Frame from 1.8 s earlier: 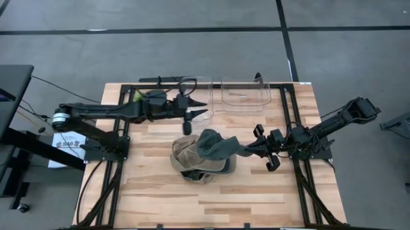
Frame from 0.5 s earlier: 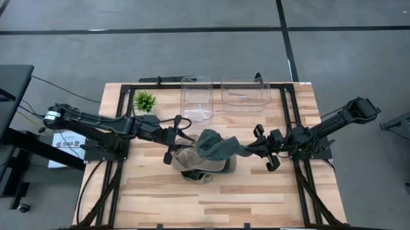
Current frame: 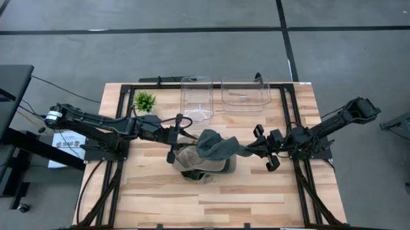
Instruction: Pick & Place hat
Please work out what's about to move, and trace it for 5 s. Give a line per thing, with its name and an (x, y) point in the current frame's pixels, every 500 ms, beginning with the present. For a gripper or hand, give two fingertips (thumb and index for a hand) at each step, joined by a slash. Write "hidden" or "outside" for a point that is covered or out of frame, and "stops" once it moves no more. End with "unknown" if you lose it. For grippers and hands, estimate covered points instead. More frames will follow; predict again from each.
dark green baseball cap: (220, 146) (220, 146) (220, 146) (220, 146) (219, 143) (219, 144) (219, 144) (219, 144) (218, 148) (216, 151) (213, 152)
robot's left gripper: (198, 140)/(197, 144) (197, 142)/(196, 146) (198, 141)/(196, 148) (197, 146)/(194, 155) (198, 146)/(196, 155) (204, 145)/(202, 154) (204, 147)/(202, 155) (206, 150)/(204, 156) (206, 150)/(206, 152) (206, 152)/(206, 152) (206, 154)/(205, 154)

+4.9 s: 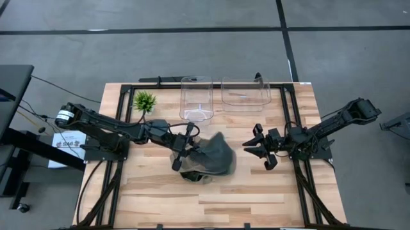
dark green baseball cap: (215, 155) (207, 140) (200, 126) (195, 115) (193, 106) (190, 102) (193, 93) (196, 88) stops
hand on the left: outside outside outside outside outside outside outside outside (174, 228)/(173, 224) (179, 226)/(174, 221) (181, 221)/(176, 216)
robot's left gripper: (206, 153)/(205, 154) (201, 149)/(201, 150) (190, 121)/(190, 122) (190, 106)/(190, 107) (190, 99)/(190, 100) (189, 97)/(189, 97) (197, 85)/(197, 86) (200, 77)/(200, 78) (203, 82)/(203, 83) stops

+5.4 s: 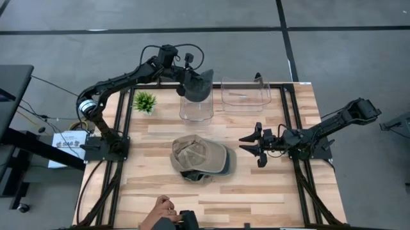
hand on the left: (181, 217)/(176, 213) (182, 213)/(177, 209) (183, 213)/(177, 210) (183, 211)/(179, 207) (183, 211)/(178, 205) (182, 211)/(177, 205) (180, 210)/(175, 205) (177, 209)/(171, 206) (177, 212)/(172, 209) (182, 223)/(179, 217) (187, 227)/(183, 221)

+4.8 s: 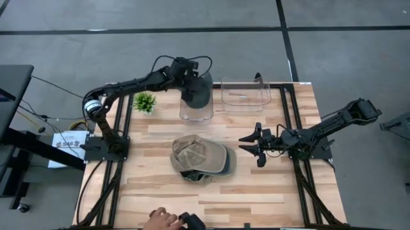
hand on the left: (184, 228)/(183, 221) (188, 227)/(184, 220) (189, 226)/(186, 220) (191, 227)/(187, 219) (192, 227)/(186, 218) (193, 227)/(185, 218) (192, 227)/(182, 217) (190, 227)/(179, 219) (187, 227)/(176, 221) (182, 226)/(173, 225) (178, 226)/(167, 228)
robot's left gripper: (203, 80)/(202, 84) (204, 84)/(203, 84) (202, 82)/(202, 82) (204, 82)/(203, 82) (207, 82)/(207, 82) (207, 80)/(205, 82) (206, 75)/(203, 79) (204, 71)/(201, 75) (205, 71)/(202, 76) (205, 71)/(204, 77) (202, 70)/(203, 76)

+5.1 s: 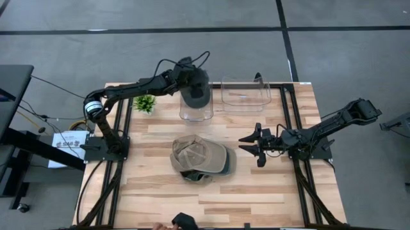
hand on the right: outside outside outside outside outside outside outside (225, 223)/(219, 214) (226, 217)/(222, 208) (225, 213)/(222, 204) (224, 216)/(221, 208)
robot's left gripper: (201, 71)/(203, 77) (201, 76)/(203, 81) (204, 68)/(206, 74) (197, 94)/(198, 100) (180, 121)/(181, 127) (176, 108)/(179, 114) (176, 103)/(178, 109) (176, 102)/(178, 108) (175, 97)/(177, 102) stops
robot's right gripper: (238, 146)/(238, 141) (238, 146)/(238, 141) (238, 146)/(238, 141) (239, 144)/(239, 139) (231, 139)/(231, 133) (217, 105)/(218, 100) (203, 90)/(203, 85) (199, 86)/(198, 81) (203, 78)/(202, 73) (198, 81)/(197, 76) (198, 79)/(198, 77)

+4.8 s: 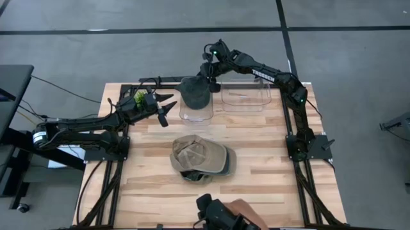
dark green baseball cap: (195, 91) (195, 91) (195, 88) (195, 84) (195, 85) (195, 87) (195, 86) (195, 84) (196, 84) (199, 83) (197, 88)
hand on the right: (224, 213)/(221, 204) (223, 221)/(220, 212) (219, 227)/(217, 218) (220, 229)/(224, 222) (221, 229)/(225, 224) outside outside outside outside outside (210, 229)/(216, 225)
robot's right gripper: (198, 82)/(197, 77) (197, 80)/(197, 79) (196, 75)/(196, 75) (202, 73)/(202, 73) (203, 75)/(204, 74) (201, 78)/(201, 77) (203, 71)/(203, 70) (205, 70)/(205, 70) (201, 71)/(202, 70) (203, 71)/(204, 70) (197, 76)/(197, 75)

